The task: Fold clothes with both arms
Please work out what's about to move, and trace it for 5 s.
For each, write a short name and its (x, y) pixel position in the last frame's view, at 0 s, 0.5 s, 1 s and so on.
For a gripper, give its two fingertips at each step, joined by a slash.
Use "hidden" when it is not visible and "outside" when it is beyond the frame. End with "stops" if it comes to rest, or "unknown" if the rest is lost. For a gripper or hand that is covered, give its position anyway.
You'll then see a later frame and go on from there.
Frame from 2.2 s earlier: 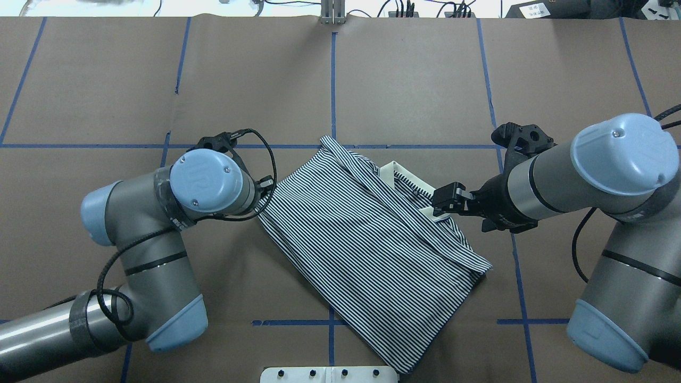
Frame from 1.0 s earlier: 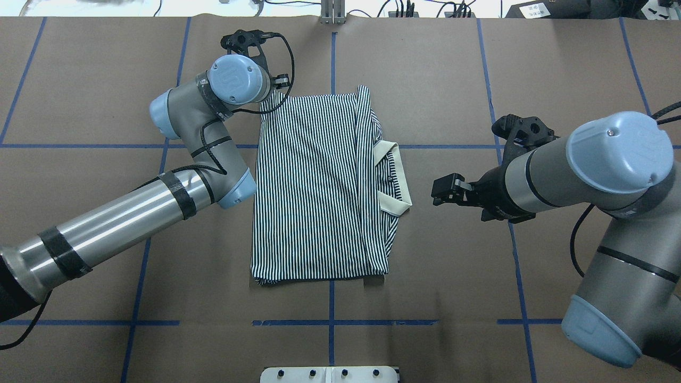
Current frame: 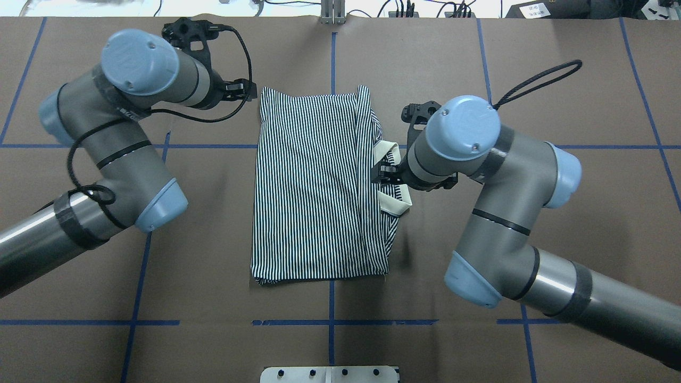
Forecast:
robot's left gripper: (210, 99)/(250, 96) (200, 128)/(243, 126) (200, 136)/(243, 134) (196, 139)/(240, 138) (198, 141)/(241, 139) (205, 150)/(247, 148) stops
robot's right gripper: (384, 184)/(425, 188) (356, 219)/(396, 214) (355, 241)/(393, 231) (367, 243)/(404, 230) (386, 235)/(423, 221) (415, 236)/(453, 221) (370, 226)/(407, 210) (363, 231)/(400, 215) (373, 235)/(409, 220) (386, 224)/(422, 210) (420, 214)/(457, 199)

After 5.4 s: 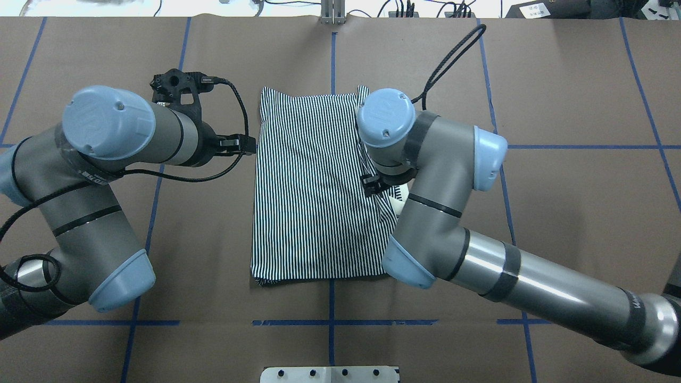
striped shirt with white collar: (326, 187) (326, 187) (327, 187) (333, 186) (339, 185) stops
robot's left gripper: (205, 151)/(248, 150) (205, 150)/(249, 149) (205, 150)/(249, 149) (206, 150)/(250, 148) (206, 150)/(249, 148) (216, 178)/(257, 169) (247, 269)/(285, 248) (255, 282)/(290, 261) (256, 282)/(291, 262) (261, 279)/(290, 261) (269, 271)/(283, 263)
robot's right gripper: (383, 194)/(421, 180) (361, 182)/(396, 168) (373, 180)/(408, 166) (423, 161)/(457, 145) (408, 142)/(444, 126) (370, 132)/(408, 122) (387, 153)/(428, 151) stops

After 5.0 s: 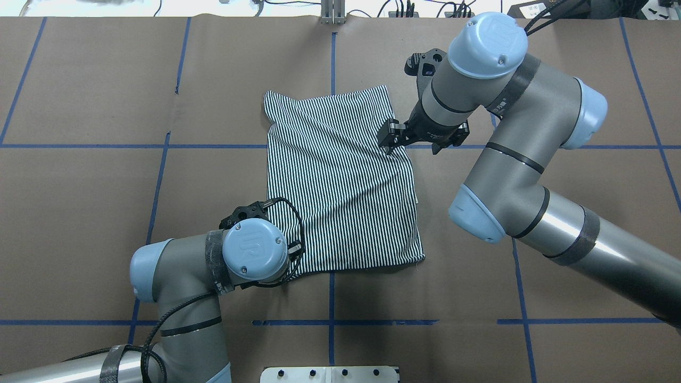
striped shirt with white collar: (339, 185) (337, 185) (335, 185) (332, 186) (332, 186) (332, 186) (332, 186) (332, 187) (330, 191) (328, 206) (325, 232)
robot's left gripper: (269, 271)/(283, 263) (276, 266)/(277, 266) (265, 267)/(266, 266) (262, 270)/(263, 269) (261, 270)/(263, 270) (262, 270)/(263, 270) (262, 270)/(263, 270) (262, 270)/(263, 270) (262, 271)/(264, 270) (268, 296)/(270, 296) (271, 326)/(273, 326)
robot's right gripper: (388, 152)/(430, 151) (390, 152)/(432, 151) (376, 171)/(418, 180) (352, 221)/(389, 243) (352, 256)/(384, 283) (360, 251)/(390, 278) (362, 251)/(391, 276) (373, 260)/(381, 268) (376, 264)/(377, 265) (368, 275)/(370, 276) (370, 311)/(371, 313)

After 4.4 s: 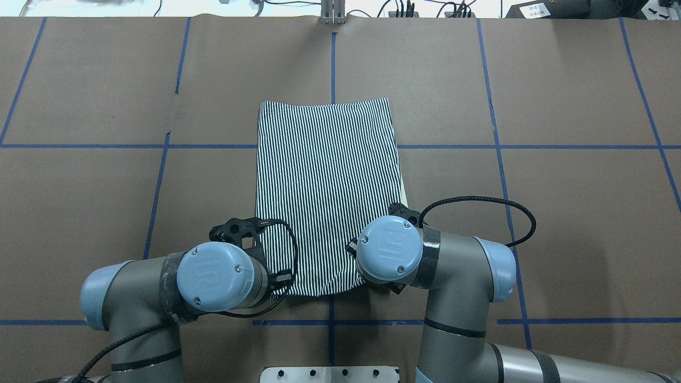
striped shirt with white collar: (329, 199) (325, 231) (324, 231) (322, 209) (321, 199) (320, 184) (318, 173) stops
robot's left gripper: (266, 288)/(268, 287) (272, 326)/(274, 325) (268, 301)/(270, 301) (268, 243)/(270, 242) (264, 216)/(266, 216) (253, 173)/(254, 172) (232, 140)/(248, 133) (211, 128)/(247, 116) (208, 126)/(244, 114) (175, 105)/(215, 97) (165, 103)/(206, 96)
robot's right gripper: (370, 270)/(372, 272) (369, 308)/(371, 309) (368, 293)/(369, 294) (358, 233)/(360, 234) (350, 201)/(351, 202) (341, 162)/(343, 163) (352, 122)/(363, 128) (352, 93)/(384, 110) (340, 107)/(378, 117) (299, 154)/(338, 151) (294, 159)/(330, 152)

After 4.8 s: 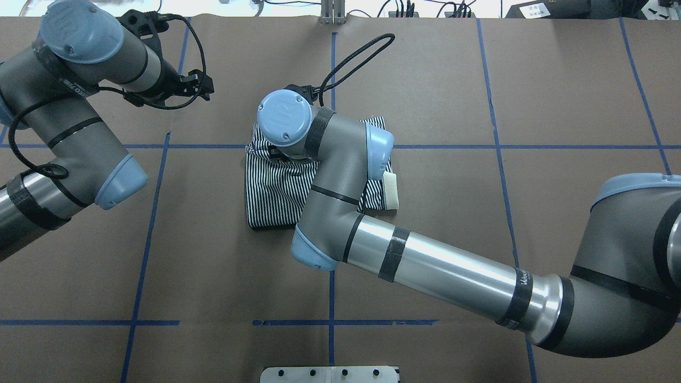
robot's left gripper: (166, 104)/(207, 97) (162, 101)/(203, 93) (161, 101)/(202, 93) (134, 82)/(177, 78) outside/(42, 54) outside outside outside outside outside outside
robot's right gripper: (292, 159)/(329, 153) (301, 146)/(336, 138) (310, 109)/(345, 102) (375, 68)/(413, 60) (557, 49)/(597, 39) outside outside outside outside outside outside

